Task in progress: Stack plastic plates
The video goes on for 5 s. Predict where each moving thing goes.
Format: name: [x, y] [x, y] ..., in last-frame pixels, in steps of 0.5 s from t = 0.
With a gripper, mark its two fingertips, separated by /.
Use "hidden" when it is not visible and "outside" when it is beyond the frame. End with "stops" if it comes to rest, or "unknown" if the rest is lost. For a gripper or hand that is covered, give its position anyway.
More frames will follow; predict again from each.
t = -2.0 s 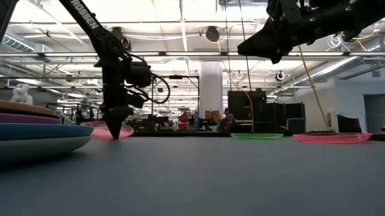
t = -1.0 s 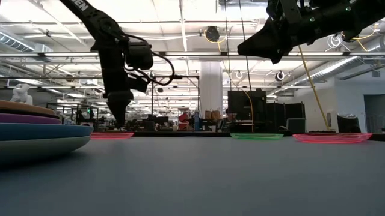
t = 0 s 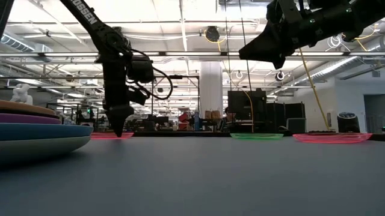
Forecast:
translucent pink plate: [108, 136] [108, 136] [108, 136] [111, 134] [118, 116] [114, 102] [81, 73] [26, 64] hidden hidden hidden
robot's left gripper: [118, 133]/[120, 136] [121, 133]/[122, 136] [119, 137]/[121, 139] [121, 137]/[121, 137] [125, 113]/[125, 113] [118, 89]/[118, 89] [69, 51]/[69, 51] outside outside outside outside

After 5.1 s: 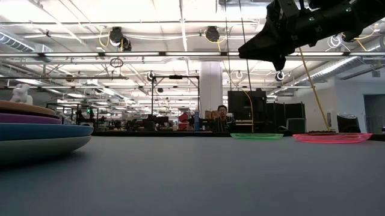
robot's left gripper: outside outside [91, 62]/[84, 63] [118, 49]/[114, 49] [121, 54]/[118, 55] [119, 34]/[115, 32] [106, 18]/[104, 16] [102, 8]/[100, 6] stops
robot's right gripper: [238, 51]/[238, 55] [238, 51]/[238, 55] [236, 73]/[238, 76] [230, 66]/[233, 70] [240, 86]/[243, 87] [231, 63]/[233, 66] [244, 83]/[247, 84] [244, 118]/[247, 116] [241, 136]/[246, 131] [240, 143]/[244, 140] [241, 143]/[241, 142]

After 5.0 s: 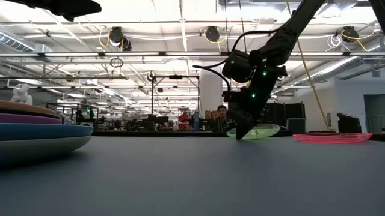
translucent green plate: [253, 131] [240, 126] [228, 120] [187, 94] [127, 54] [54, 46] [27, 71] [16, 84] [15, 89] [14, 94] [13, 96]
robot's right gripper: [241, 143]/[241, 142] [237, 139]/[237, 139] [221, 116]/[221, 116] [192, 85]/[192, 85] [134, 37]/[134, 37] [32, 16]/[32, 16] [4, 18]/[5, 18] [6, 14]/[12, 16] [57, 33]/[61, 33] [191, 80]/[191, 79] [271, 97]/[271, 97]

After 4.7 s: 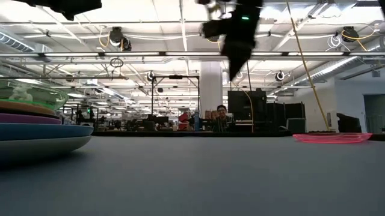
translucent pink plate: [332, 138] [332, 138] [332, 138] [332, 138] [332, 138] [332, 138] [332, 138] [332, 138] [316, 133] [235, 106] [153, 79]
robot's right gripper: [230, 81]/[230, 81] [295, 109]/[296, 109] [278, 117]/[287, 118] [286, 125]/[295, 126] [280, 126]/[290, 128] [290, 145]/[300, 145] [300, 121]/[310, 118] [302, 139]/[311, 134] [305, 143]/[306, 142] [241, 105]/[241, 104] [155, 57]/[155, 58]

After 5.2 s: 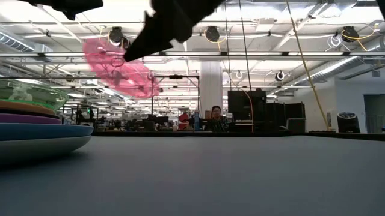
translucent pink plate: [121, 68] [58, 61] [41, 74] [45, 96] [114, 128] [136, 140] stops
robot's right gripper: [125, 56]/[125, 56] [72, 53]/[72, 53] [63, 48]/[62, 46] [68, 52]/[67, 46] [84, 46]/[84, 40] [158, 84]/[160, 83] [182, 93]/[187, 95] [193, 105]/[199, 110] [193, 105]/[200, 111] [194, 118]/[201, 123] [181, 126]/[188, 133]

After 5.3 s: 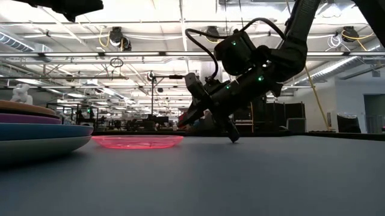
translucent pink plate: [137, 142] [132, 142] [128, 142] [128, 142] [128, 142] [128, 142] [128, 142] [131, 138] [134, 135] [137, 131] [138, 92]
robot's right gripper: [178, 129]/[185, 136] [175, 130]/[182, 138] [162, 130]/[171, 136] [157, 116]/[165, 121] [171, 116]/[181, 120] [170, 133]/[180, 136] [164, 136]/[174, 139] [162, 142]/[171, 145] [165, 142]/[165, 142] [165, 119]/[165, 119] [165, 72]/[165, 72]

